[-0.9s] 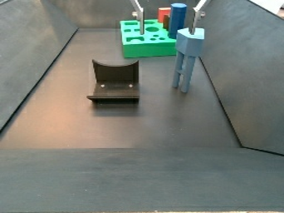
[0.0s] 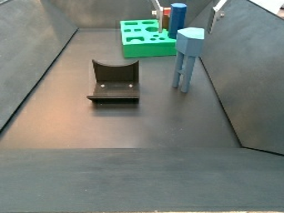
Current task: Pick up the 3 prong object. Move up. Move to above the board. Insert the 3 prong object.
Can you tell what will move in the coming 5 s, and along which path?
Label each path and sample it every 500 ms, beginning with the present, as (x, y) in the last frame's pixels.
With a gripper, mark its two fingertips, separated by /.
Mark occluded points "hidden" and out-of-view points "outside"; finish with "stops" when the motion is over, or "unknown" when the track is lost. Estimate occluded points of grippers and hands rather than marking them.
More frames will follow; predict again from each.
light blue three-prong object: (188, 57) (188, 57) (188, 57) (188, 57) (194, 57) (193, 57) (193, 57) (196, 43) (192, 22) (190, 7) (177, 2)
gripper: (163, 32)/(206, 33) (165, 36)/(205, 38) (167, 39)/(204, 41) (171, 42)/(207, 45) (183, 46)/(204, 48) (185, 46)/(200, 48) (185, 46)/(200, 48) (187, 33)/(203, 35) (185, 7)/(202, 9) outside outside

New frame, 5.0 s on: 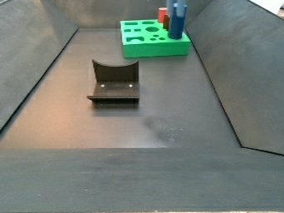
light blue three-prong object: (177, 2) hidden hidden (154, 1) (155, 3) (156, 4) (160, 9) (162, 11) (162, 12) stops
gripper: outside outside outside outside outside outside outside outside outside outside (156, 1)/outside

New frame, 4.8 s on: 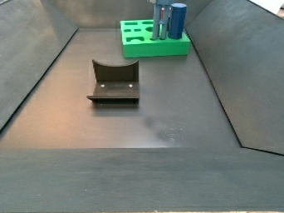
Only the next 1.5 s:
gripper: (156, 1)/outside (154, 1)/outside (152, 1)/outside (151, 6)/(159, 4)

